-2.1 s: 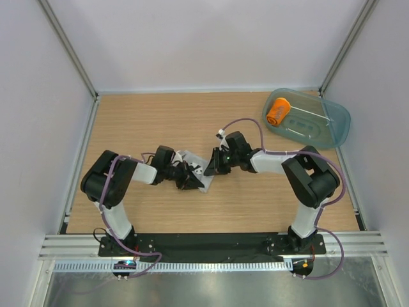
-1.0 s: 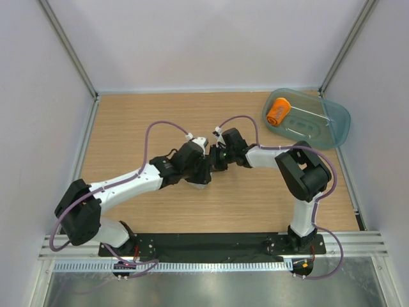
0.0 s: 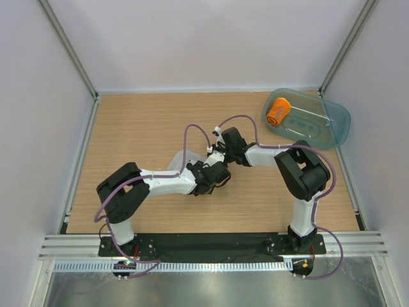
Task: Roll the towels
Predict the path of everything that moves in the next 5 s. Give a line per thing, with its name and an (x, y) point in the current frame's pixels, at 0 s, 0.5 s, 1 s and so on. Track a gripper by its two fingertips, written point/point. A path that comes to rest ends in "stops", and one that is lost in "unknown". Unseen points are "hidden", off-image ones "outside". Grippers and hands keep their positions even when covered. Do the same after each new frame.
grey panda towel: (190, 168) (191, 168) (195, 170) (200, 174) (204, 178) (202, 178) (200, 177) (199, 177) (198, 177) (195, 177) (194, 177)
robot's left gripper: (196, 180)/(206, 185) (200, 182)/(202, 183) (207, 184)/(209, 185) (209, 189)/(210, 190) (208, 190)/(210, 190) (208, 190)/(209, 190) (207, 188)/(208, 187) (205, 187)/(206, 186) (205, 188)/(206, 187) (197, 188)/(201, 186) (189, 187)/(197, 187)
robot's right gripper: (203, 171)/(204, 171) (203, 172)/(204, 172) (211, 169)/(214, 170) (224, 159)/(226, 160) (236, 152)/(240, 153) (218, 180)/(226, 182) (212, 180)/(222, 182) (207, 177)/(216, 179) (206, 177)/(210, 178) (202, 178)/(205, 178) (200, 179)/(203, 179)

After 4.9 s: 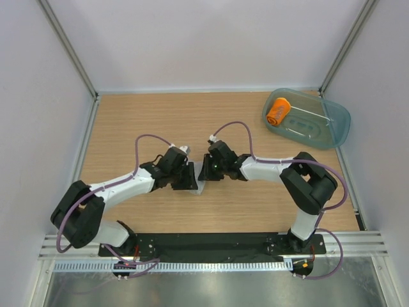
grey panda towel: (194, 177) (193, 177) (191, 177) (190, 178) (189, 178) (188, 178) (188, 180) (192, 181) (198, 184) (200, 183) (195, 181)
robot's left gripper: (190, 188)/(197, 187) (196, 183)/(204, 186) (196, 186)/(204, 189) (199, 188)/(207, 191) (197, 190)/(201, 191) (198, 190)/(199, 191) (195, 193)/(196, 194) (196, 193)/(197, 193) (198, 193)/(199, 193) (199, 191)/(200, 191) (196, 188)/(197, 187)
robot's right gripper: (200, 179)/(203, 179) (199, 180)/(203, 180) (199, 181)/(203, 181) (200, 181)/(204, 181) (199, 181)/(206, 181) (205, 162)/(214, 162) (198, 171)/(203, 171) (201, 176)/(205, 176) (225, 160)/(232, 160) (219, 175)/(227, 176) (206, 177)/(214, 179)

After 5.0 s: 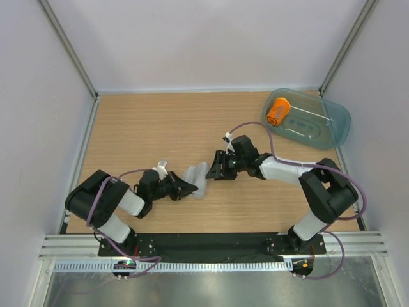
robot's left gripper: (197, 188)/(197, 187) (193, 188)/(193, 187) (192, 188)/(192, 187) (187, 187)/(189, 184) (188, 181)/(195, 180) (196, 187)/(204, 189) (198, 184)/(206, 187) (195, 187)/(201, 190) (195, 188)/(198, 188) (194, 187)/(196, 187) (189, 187)/(191, 186)
robot's right gripper: (207, 177)/(215, 178) (199, 177)/(209, 179) (194, 178)/(203, 179) (197, 177)/(202, 178) (197, 177)/(202, 177) (197, 177)/(202, 177) (197, 178)/(202, 177) (197, 178)/(202, 178) (194, 178)/(208, 177) (206, 158)/(223, 160) (206, 165)/(220, 168)

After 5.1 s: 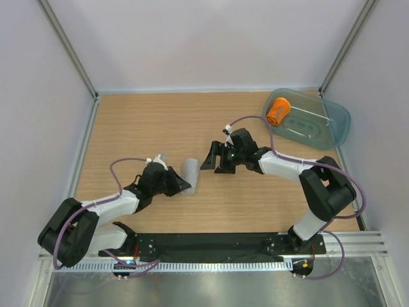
grey panda towel: (190, 177) (189, 177) (187, 177) (197, 155) (228, 122) (262, 104) (292, 93) (298, 102) (292, 112) (289, 116) (291, 117)
robot's left gripper: (187, 186)/(189, 185) (185, 186)/(186, 185) (184, 186)/(185, 185) (174, 187)/(183, 182) (163, 176)/(180, 170) (149, 171)/(170, 169) stops
robot's right gripper: (201, 168)/(214, 172) (188, 178)/(200, 180) (186, 179)/(189, 179) (189, 169)/(191, 170) (224, 121)/(227, 122) (276, 93)/(278, 95) (312, 83)/(313, 85) (295, 106)/(294, 108) (293, 114)/(294, 116) (284, 117)/(286, 119) (283, 115)/(291, 122)

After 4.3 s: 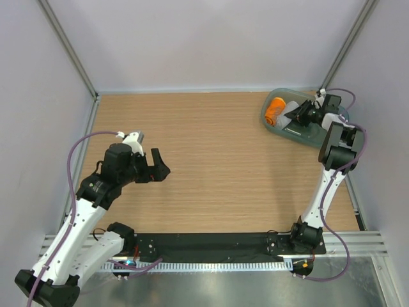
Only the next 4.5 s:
robot's left gripper: (148, 171)/(169, 170) (148, 171)/(169, 170) (148, 171)/(169, 170) (149, 171)/(170, 170) (148, 171)/(169, 170) (149, 171)/(170, 170) (142, 168)/(163, 166) (125, 169)/(147, 166) (123, 161)/(146, 157) (118, 162)/(138, 155)
robot's right gripper: (284, 117)/(286, 119) (284, 115)/(290, 121) (287, 115)/(298, 126) (294, 115)/(308, 128) (288, 109)/(302, 121) (281, 105)/(297, 115) (270, 115)/(291, 122) (262, 139)/(283, 144) (260, 142)/(280, 148) (261, 145)/(282, 149)

